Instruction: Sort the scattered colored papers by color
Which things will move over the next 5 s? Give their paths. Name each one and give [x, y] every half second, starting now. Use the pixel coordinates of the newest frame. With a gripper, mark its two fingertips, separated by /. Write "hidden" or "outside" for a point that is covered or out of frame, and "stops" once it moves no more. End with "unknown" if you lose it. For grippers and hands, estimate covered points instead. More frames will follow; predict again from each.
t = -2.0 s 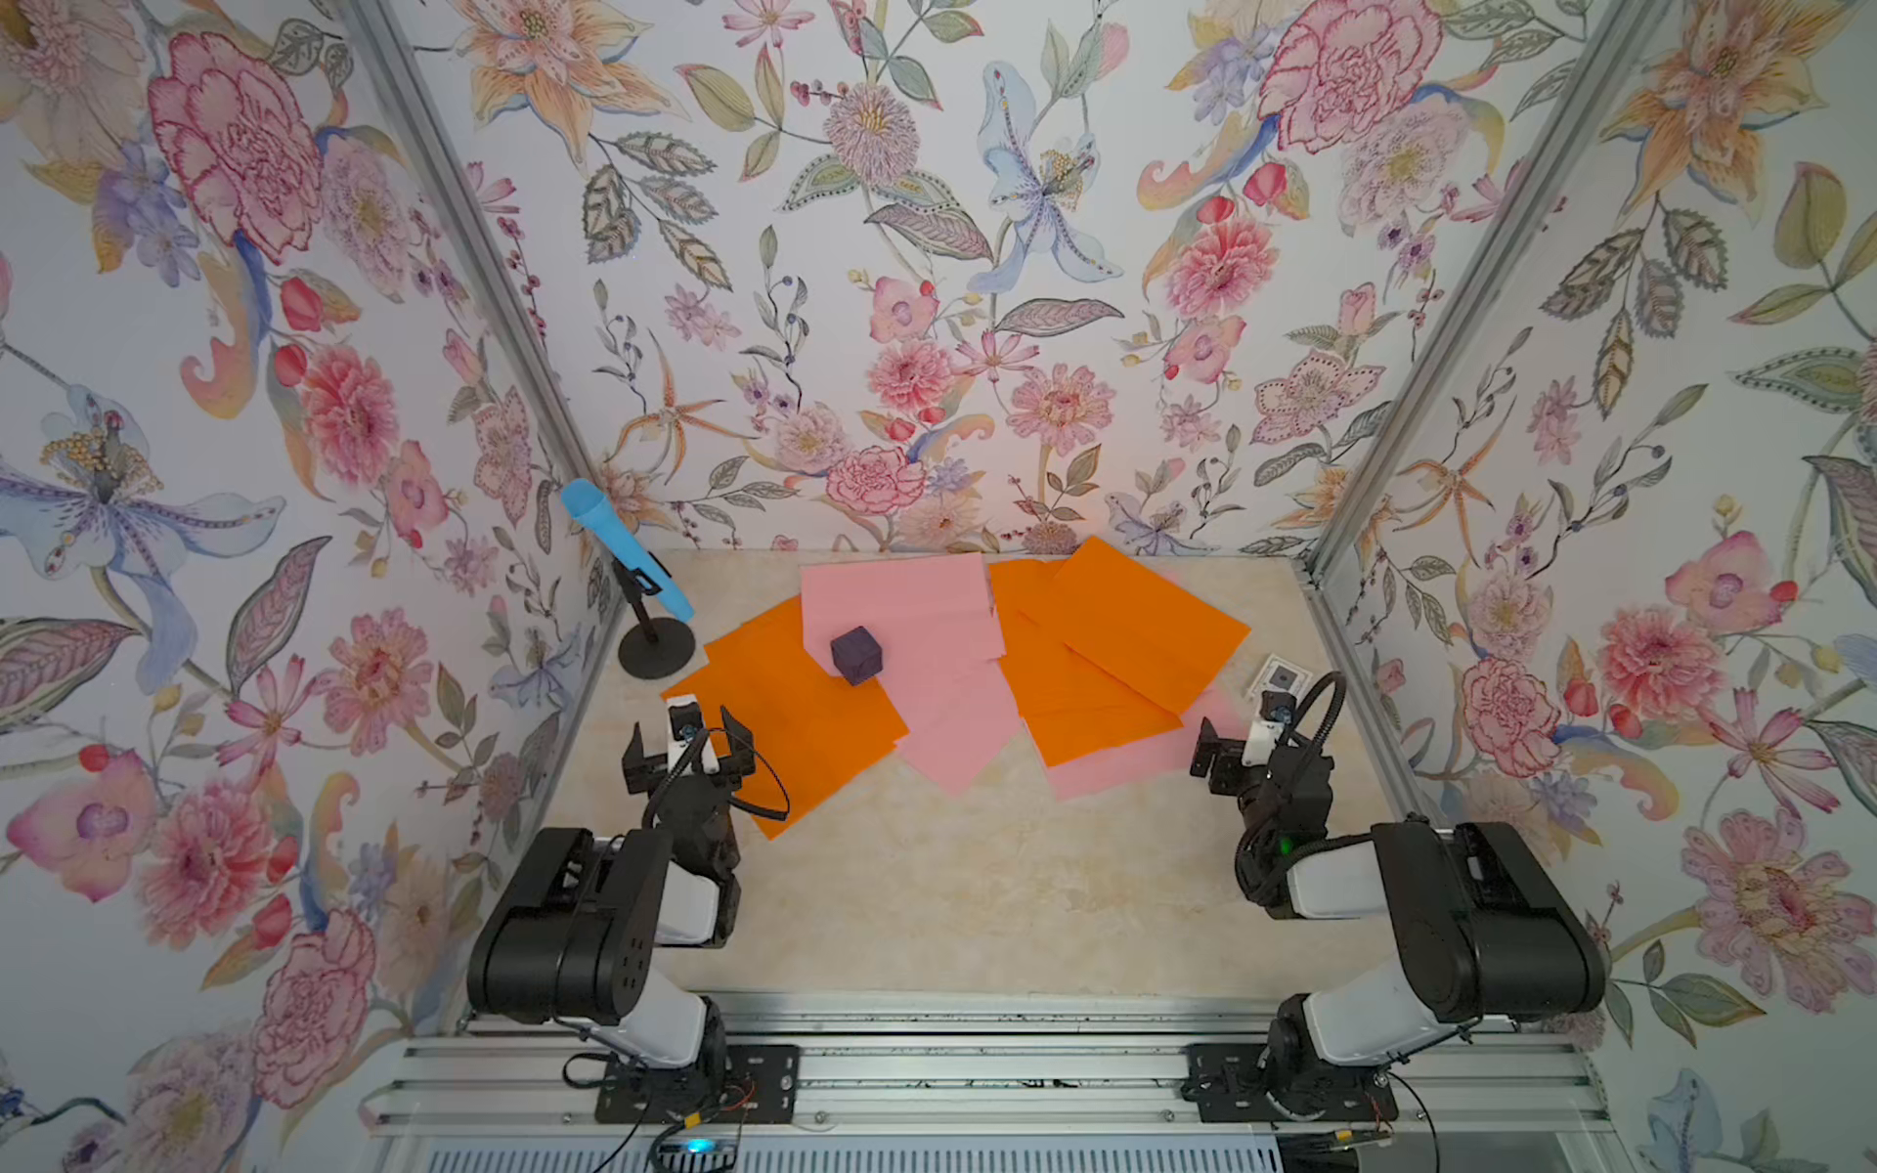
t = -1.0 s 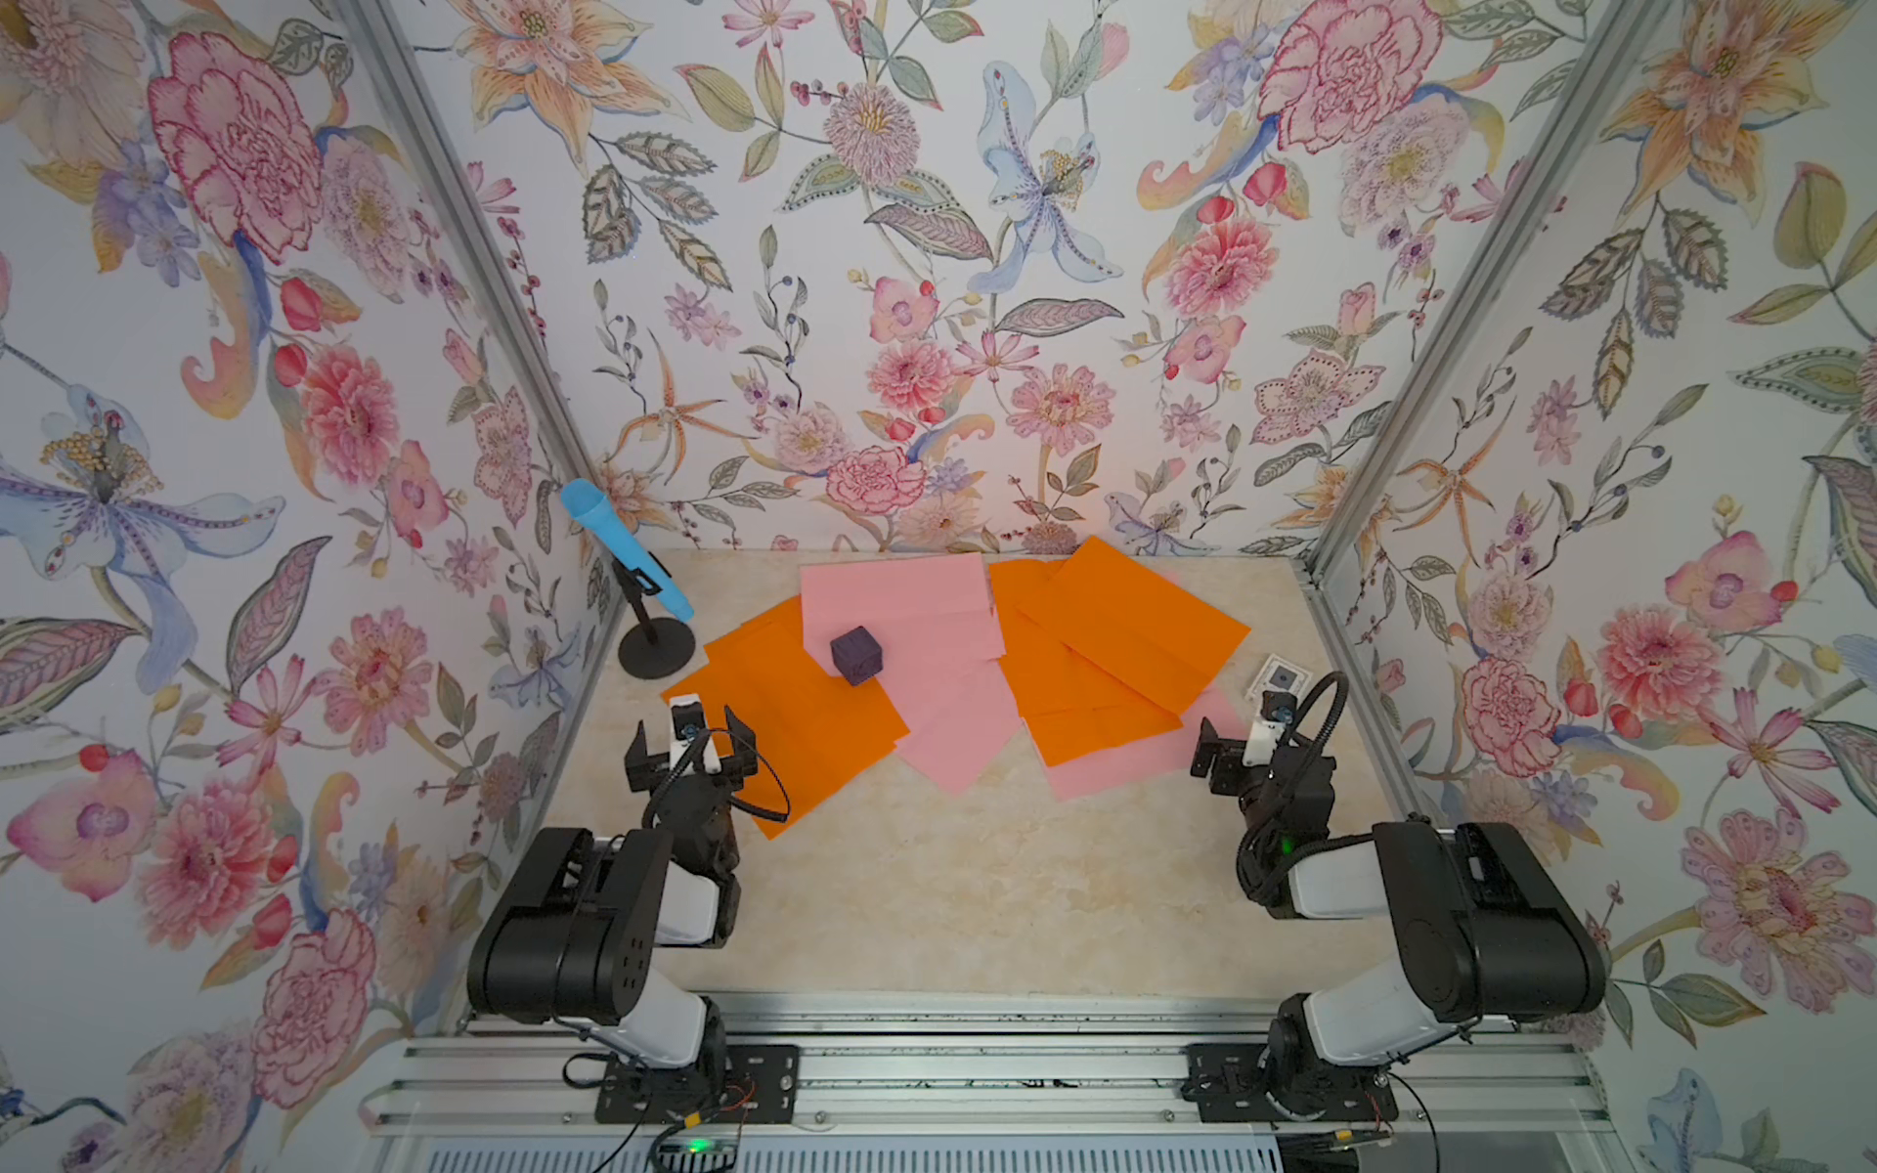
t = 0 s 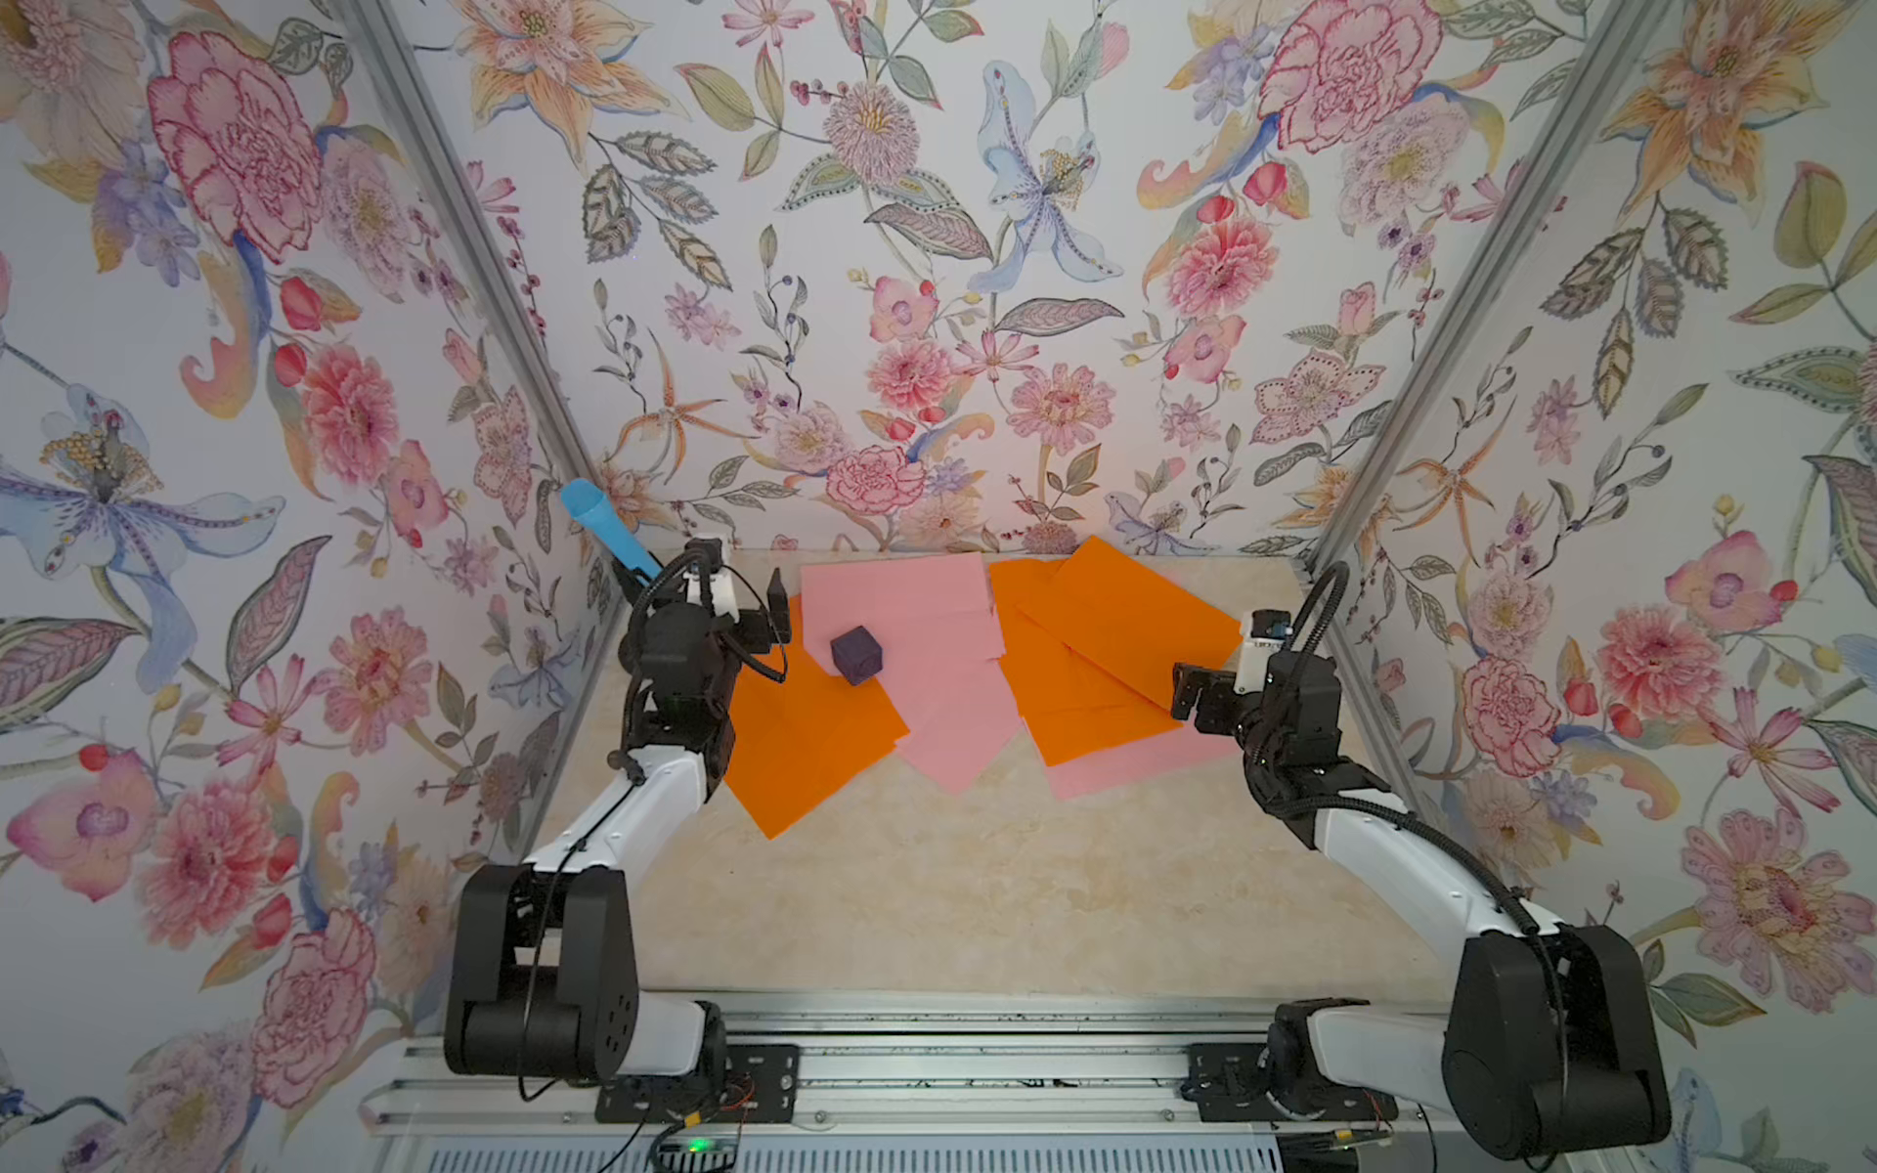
dark purple cube: [856, 654] [856, 654] [856, 654] [856, 654] [859, 657] [862, 654] [839, 607] [729, 675] [636, 729] [613, 705] [608, 698]
robot's left gripper: [698, 572]/[779, 575] [788, 573]/[853, 586] [830, 586]/[887, 610] [836, 621]/[890, 644] [835, 641]/[888, 665] [849, 645]/[874, 656] [822, 595]/[852, 606] [699, 672]/[737, 667] [596, 764]/[626, 739] [577, 708]/[606, 684] [576, 719]/[628, 678]
robot's right gripper: [1177, 669]/[1249, 676] [1155, 671]/[1227, 674] [1153, 687]/[1224, 691] [1154, 692]/[1226, 697] stops

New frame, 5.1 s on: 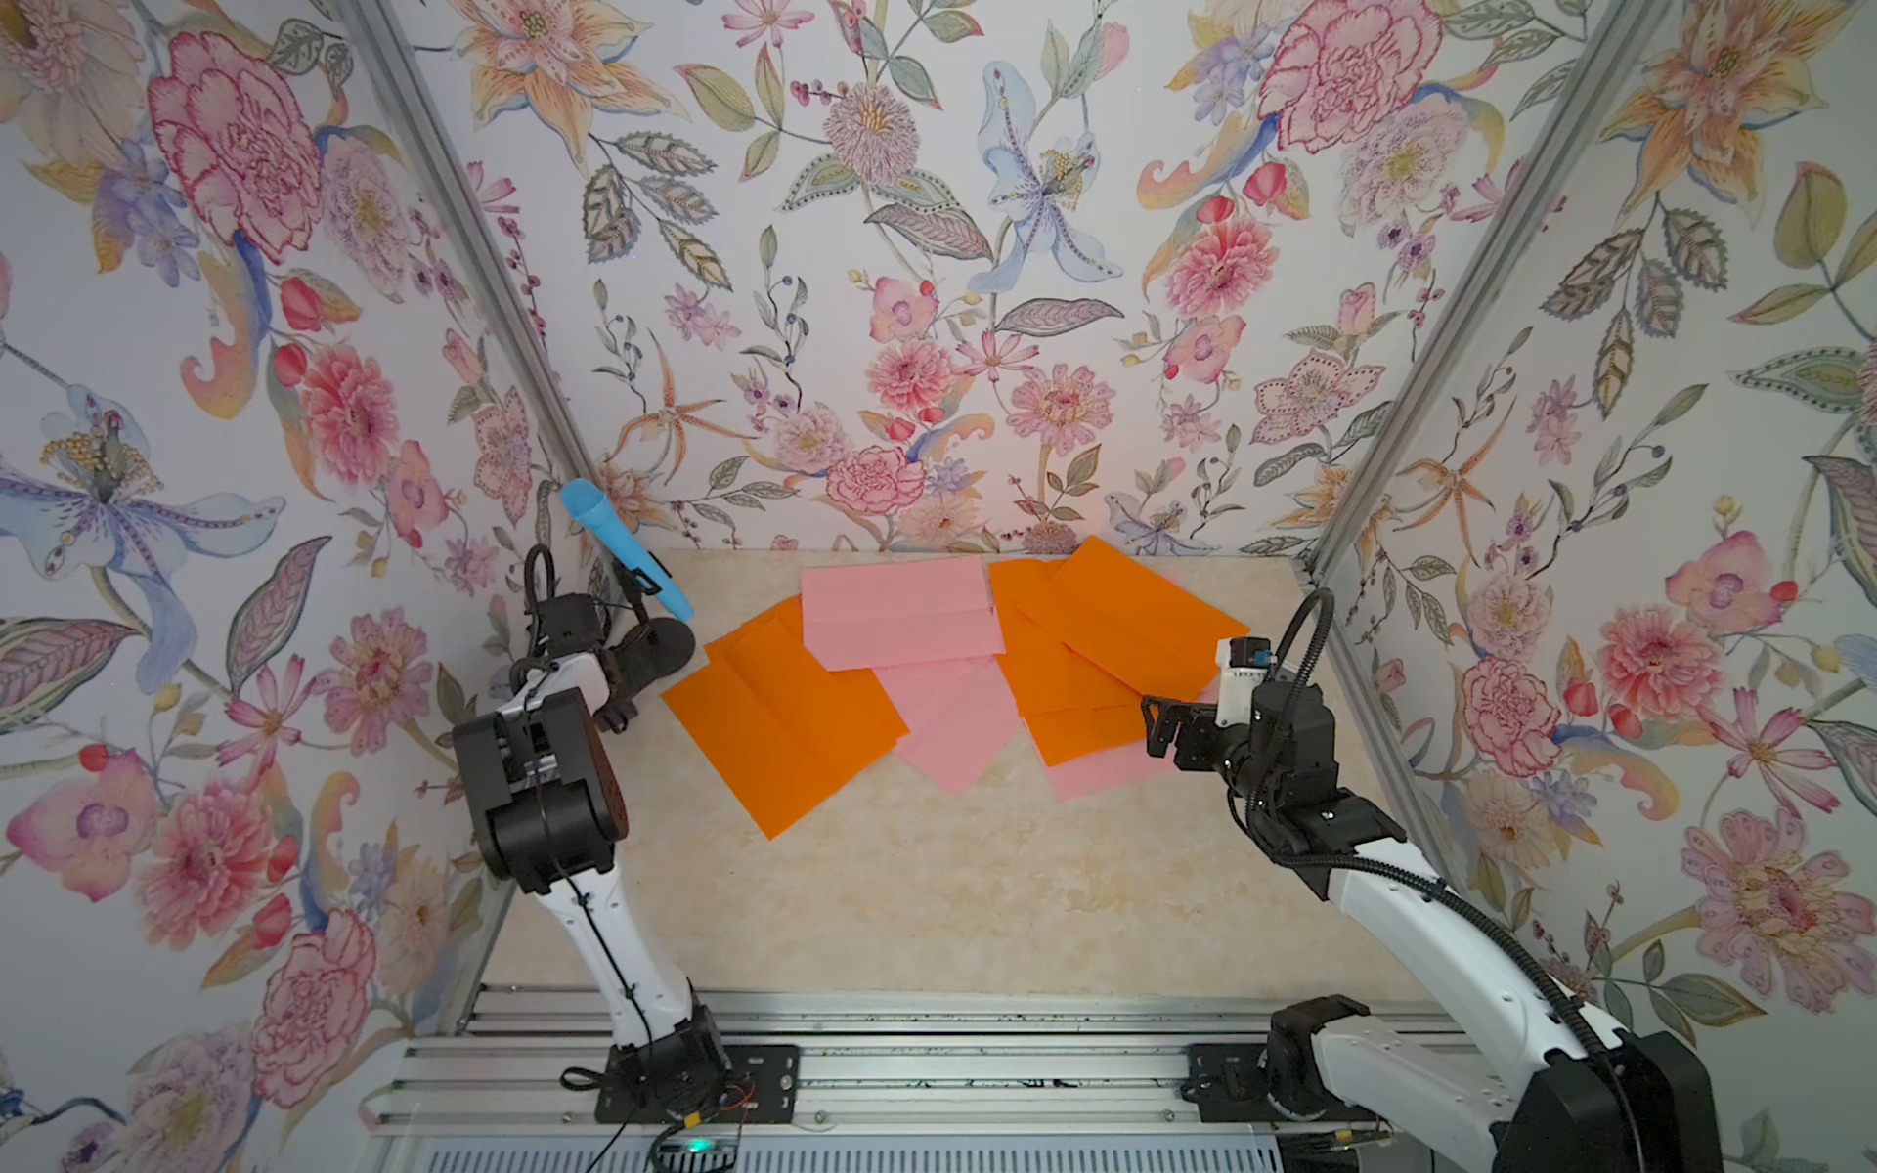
orange paper sheet: [1138, 625] [1138, 625] [1138, 625] [1138, 625] [1138, 625] [1136, 623] [1129, 616] [1126, 613] [1132, 589] [1147, 575] [1156, 586]
robot's left gripper: [575, 718]/[631, 675] [562, 646]/[632, 606] [736, 595]/[803, 579] [928, 570]/[980, 562] [997, 590]/[1040, 579] [1027, 607]/[1065, 593] [1027, 623]/[1061, 605] [1014, 667]/[1043, 642] [1036, 659]/[1053, 626] [1059, 648]/[1064, 610] [1096, 644]/[1082, 601]
robot's right gripper: [1145, 701]/[1215, 705] [1128, 698]/[1195, 704] [1162, 660]/[1211, 693] [1206, 636]/[1246, 680] [1211, 623]/[1254, 664] [1203, 617]/[1241, 654] [1203, 608]/[1216, 625] [1204, 612]/[1208, 619] [1195, 561]/[1196, 562] [1206, 509]/[1206, 511] [1207, 526]/[1207, 528]

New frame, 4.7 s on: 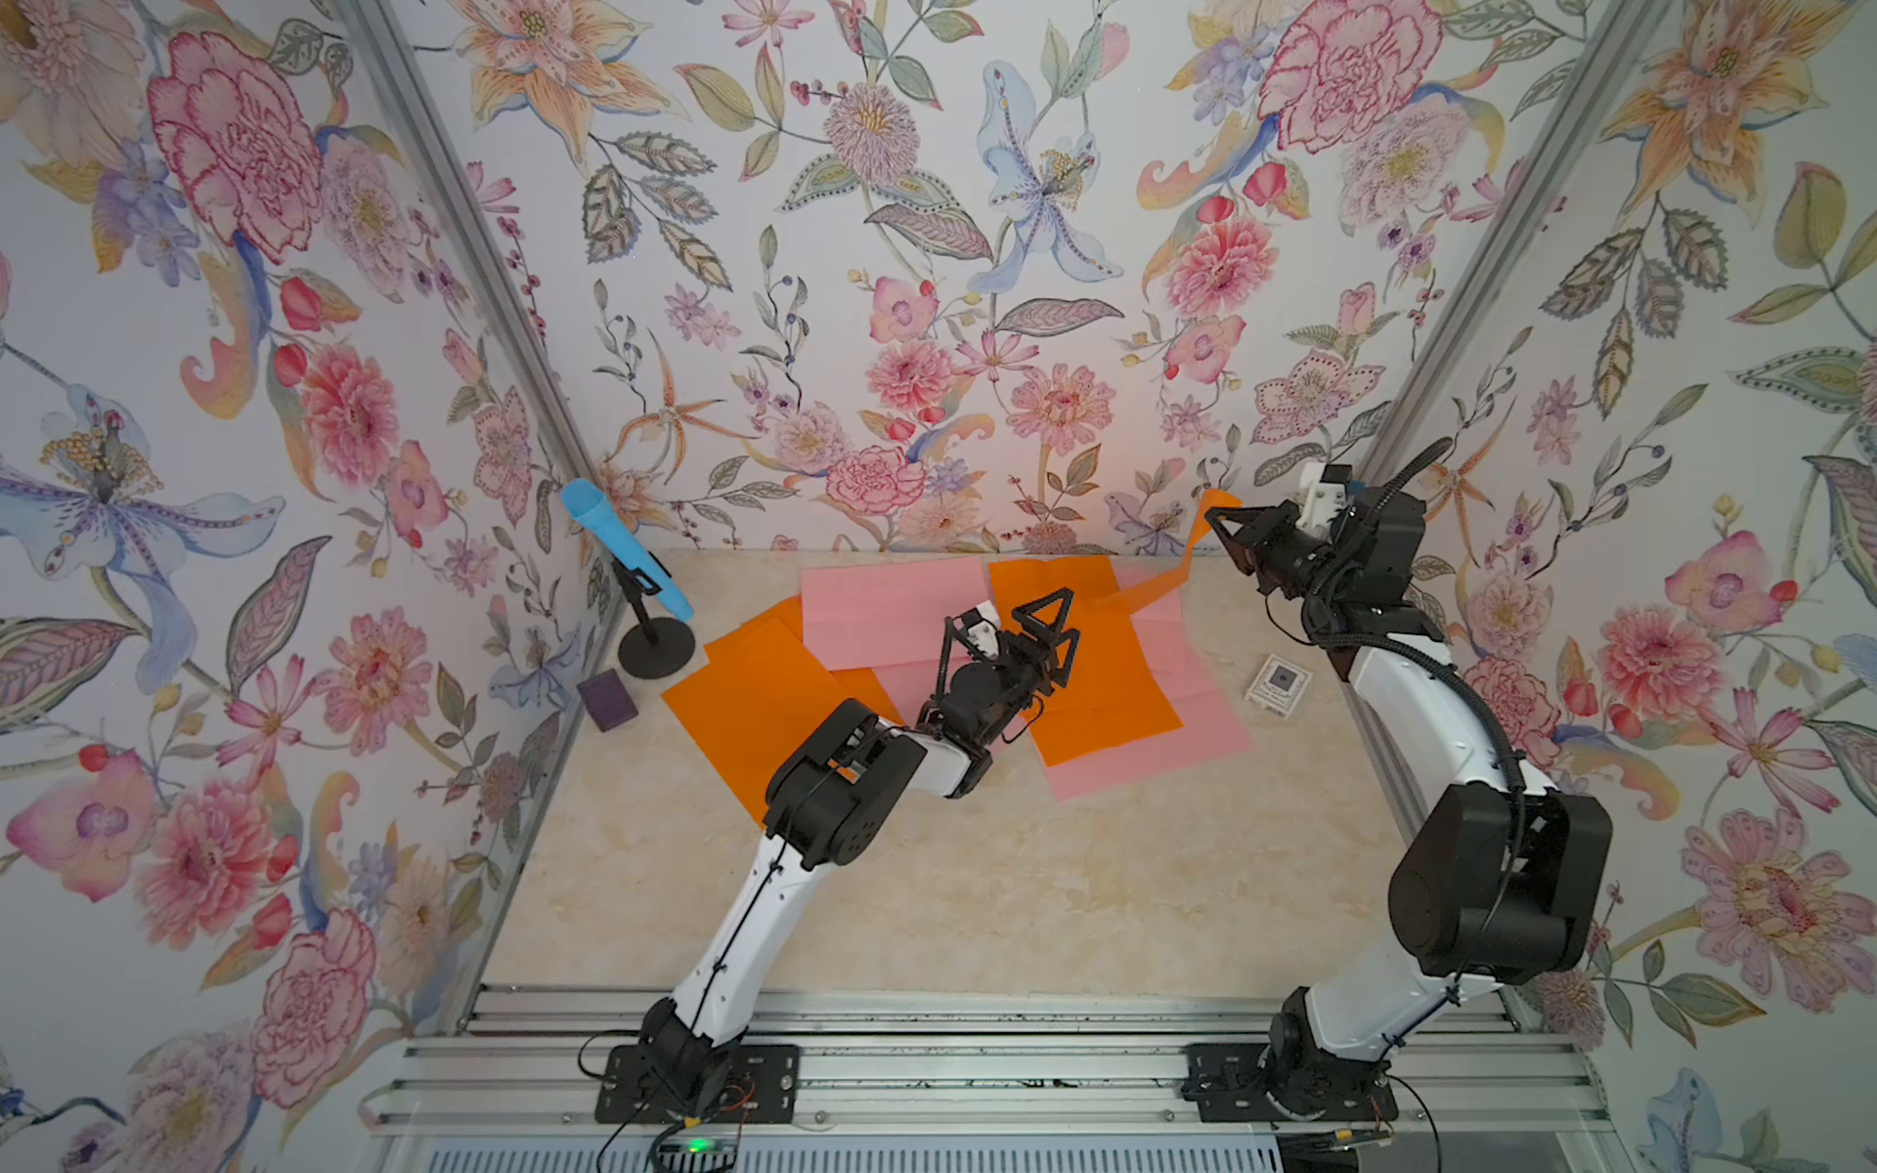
orange paper sheet: [1153, 575] [1158, 594] [1166, 610] [1170, 634] [1163, 665] [1112, 707] [1038, 707] [1091, 639] [1122, 747] [1146, 833] [1143, 835]
robot's left gripper: [1076, 630]/[1071, 593] [1120, 644]/[1105, 600] [1142, 654]/[1129, 617] [1133, 639]/[1124, 621] [1102, 640]/[1098, 630] [1083, 668]/[1084, 667] [1011, 659]/[1013, 659] [1105, 623]/[1107, 623] [1104, 734]/[1105, 733] [1083, 809]/[1084, 809] [1087, 806]/[1088, 806]
robot's right gripper: [1209, 512]/[1210, 513] [1209, 530]/[1210, 532] [1218, 552]/[1218, 554] [1233, 583]/[1234, 587] [1233, 618]/[1236, 625] [1226, 640]/[1236, 658] [1168, 669]/[1189, 688] [1185, 705]/[1216, 736] [1239, 693]/[1269, 733] [1175, 744]/[1210, 776] [1141, 808]/[1182, 839]

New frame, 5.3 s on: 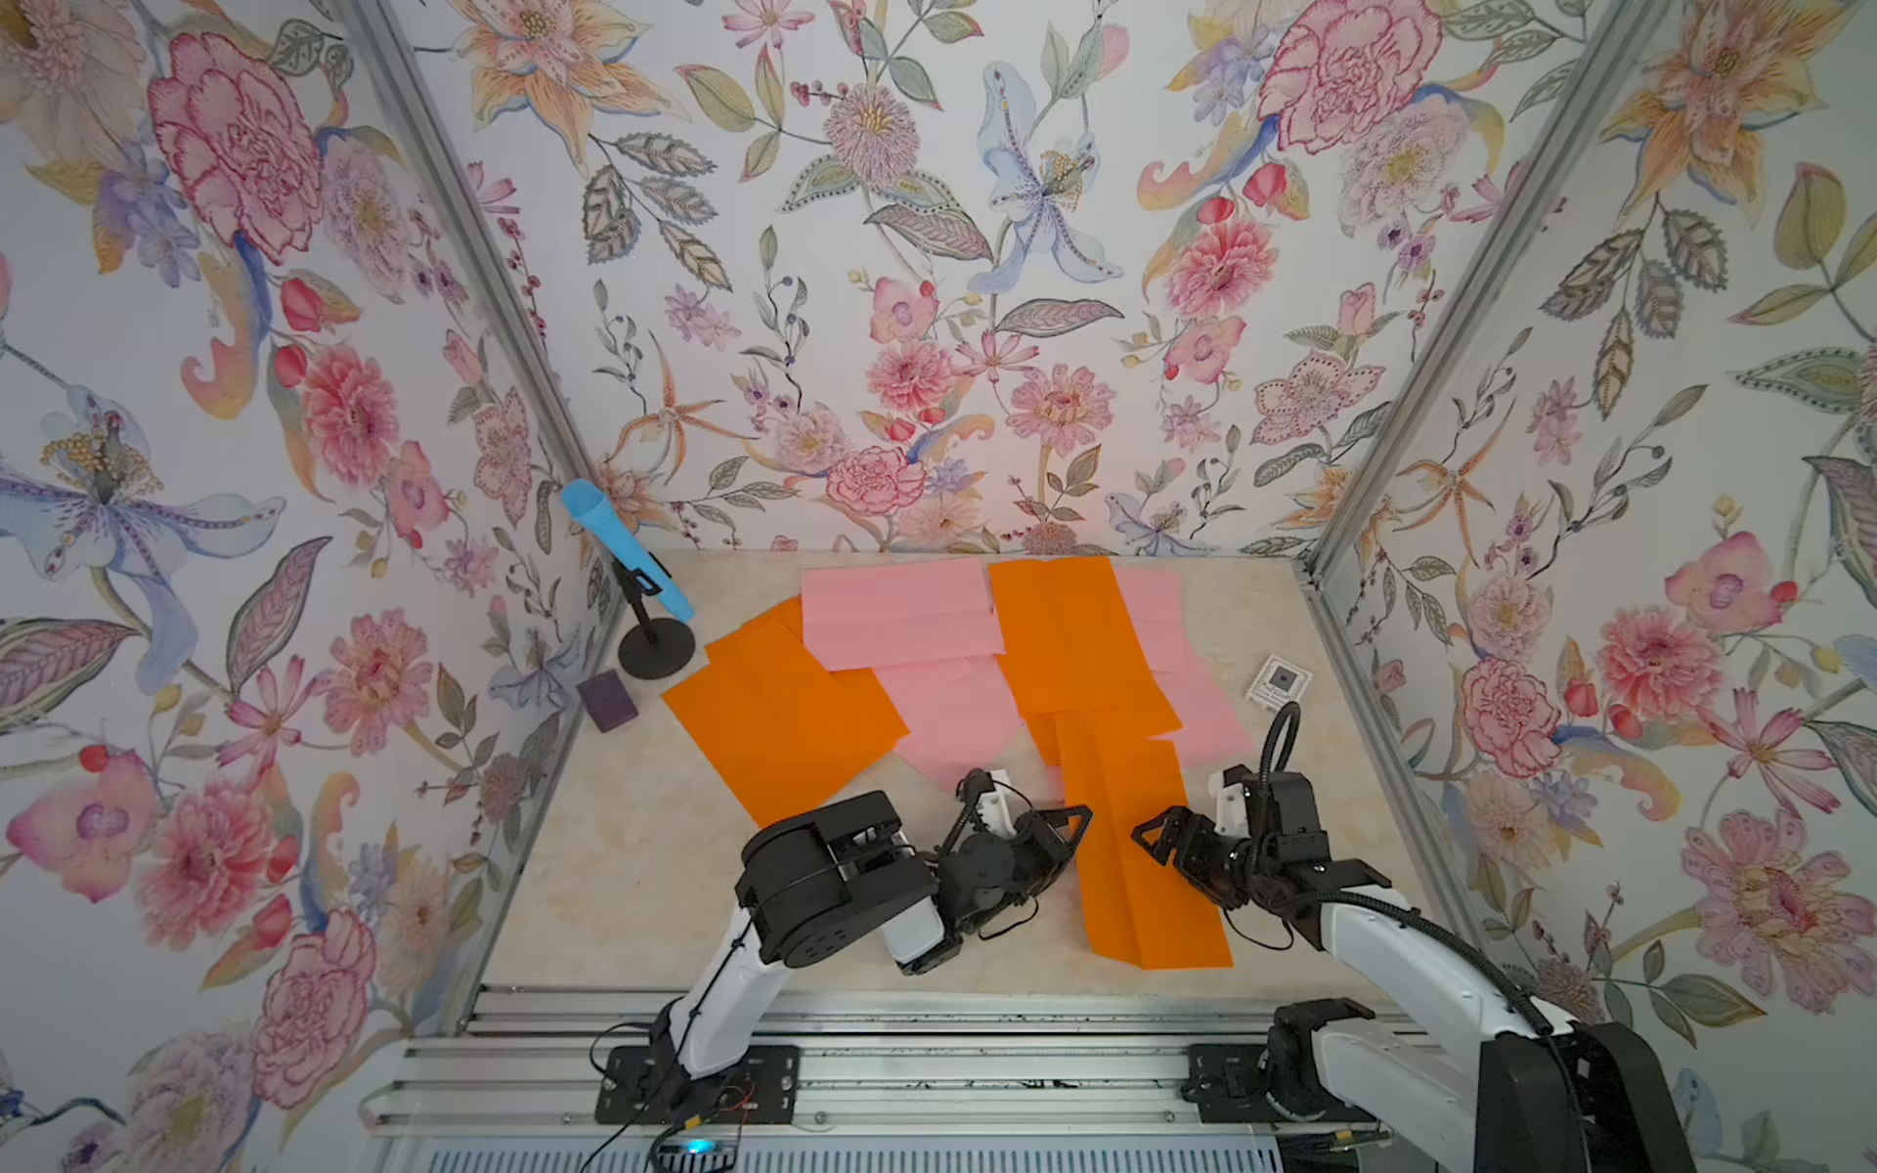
robot's left gripper: [1085, 819]/[1089, 812] [1034, 828]/[1053, 806] [942, 743]/[1011, 727] [827, 678]/[897, 654] [817, 633]/[875, 608] [827, 649]/[881, 624] [825, 663]/[879, 638] stops
robot's right gripper: [1135, 832]/[1177, 863] [1143, 823]/[1186, 855] [1137, 813]/[1185, 842] [1074, 731]/[1130, 752] [993, 672]/[1028, 703] [961, 640]/[980, 674] [957, 626]/[968, 653] [953, 620]/[960, 637] [967, 626]/[968, 628] [981, 607]/[982, 609] [966, 599]/[983, 628]

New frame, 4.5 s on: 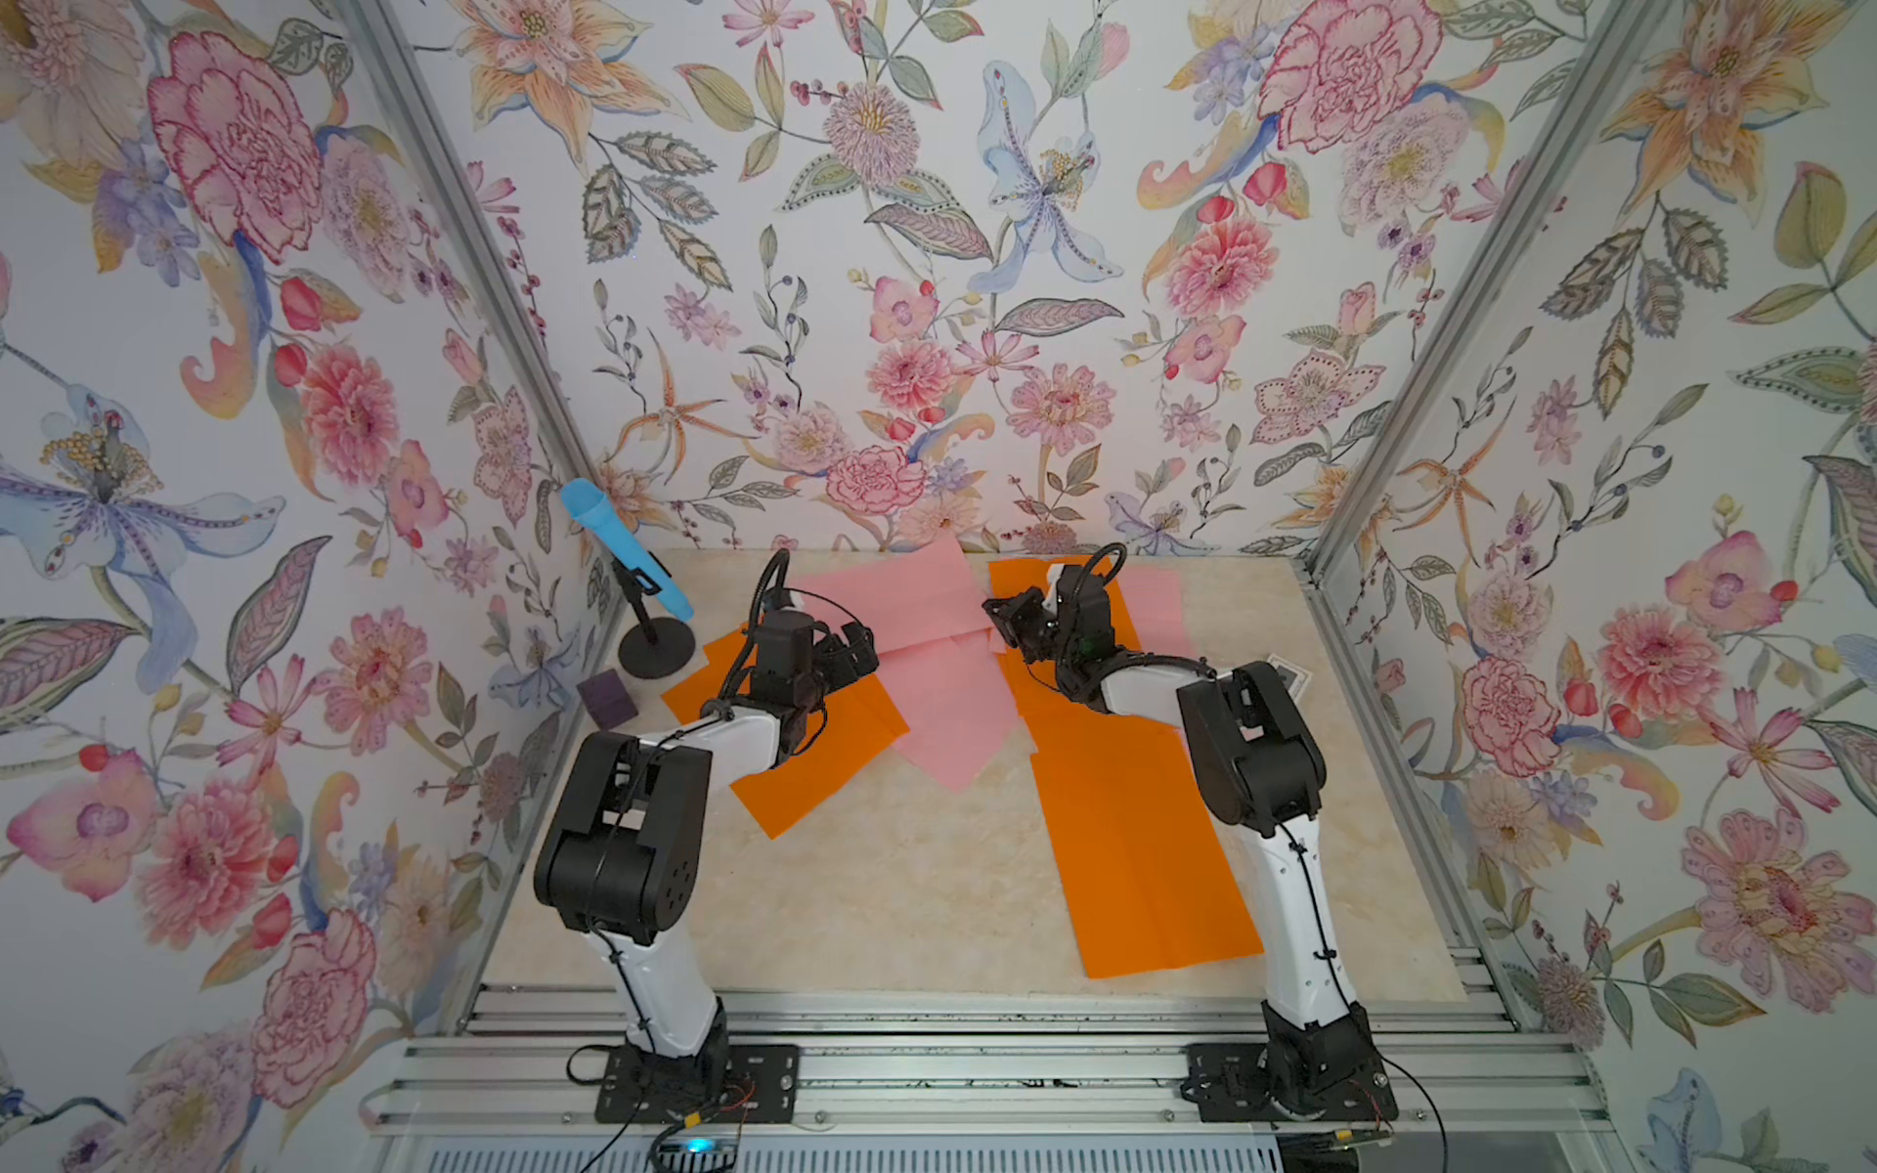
pink paper sheet: [889, 601] [887, 601] [886, 600] [884, 596] [880, 592] [886, 601] [916, 639] [935, 681] [964, 792] [954, 842] [915, 843]
robot's left gripper: [815, 660]/[869, 634] [815, 659]/[869, 633] [813, 667]/[867, 641] [810, 677]/[864, 650] [811, 677]/[866, 651] [809, 670]/[864, 644] [787, 652]/[843, 624] [809, 649]/[862, 625] [854, 693]/[900, 673] [860, 732]/[910, 717] [838, 736]/[895, 723]
robot's right gripper: [985, 603]/[986, 604] [957, 603]/[975, 633] [897, 632]/[916, 664] [895, 617]/[911, 651] [900, 620]/[904, 628] [907, 627]/[908, 628] [953, 618]/[953, 619] [969, 639]/[970, 640] [1035, 801]/[1036, 802] [1007, 846]/[1009, 847] [953, 811]/[954, 811]

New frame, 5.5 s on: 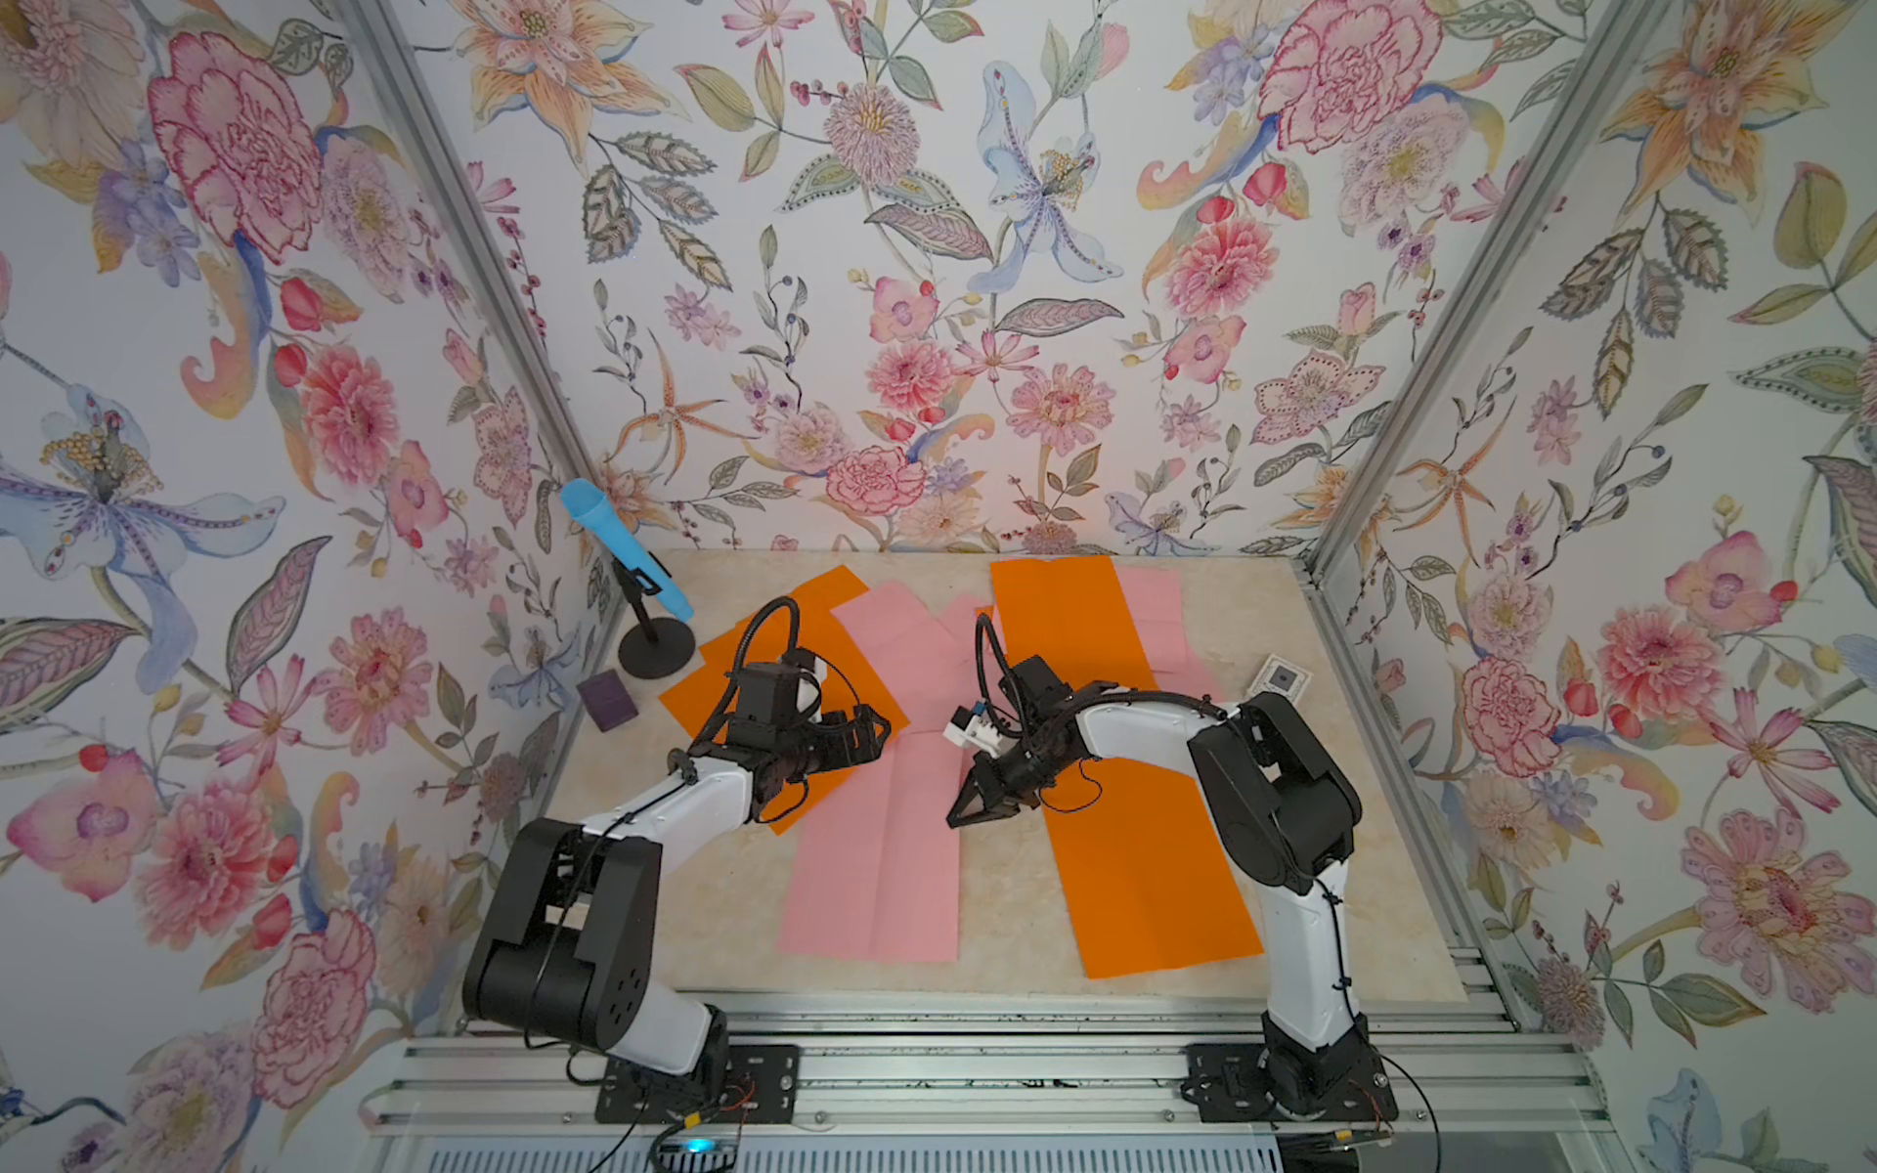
orange paper sheet: [783, 713] [783, 713] [783, 713] [783, 713] [782, 712] [780, 709] [780, 703] [795, 682] [849, 663] [950, 674] [1018, 663]
robot's left gripper: [830, 742]/[889, 728] [793, 727]/[855, 710] [724, 783]/[779, 742] [709, 805]/[750, 753] [719, 787]/[754, 736] [732, 776]/[763, 728] [733, 777]/[765, 730] [719, 760]/[759, 716] [754, 751]/[803, 716] [801, 741]/[852, 713] [854, 736]/[904, 714]
robot's right gripper: [949, 823]/[951, 824] [951, 802]/[987, 803] [887, 684]/[927, 681] [843, 701]/[885, 699] [837, 702]/[875, 705] [835, 709]/[865, 715] [844, 707]/[849, 709] [857, 676]/[858, 676] [897, 624]/[899, 624] [986, 662]/[988, 661] [1052, 696]/[1055, 695]

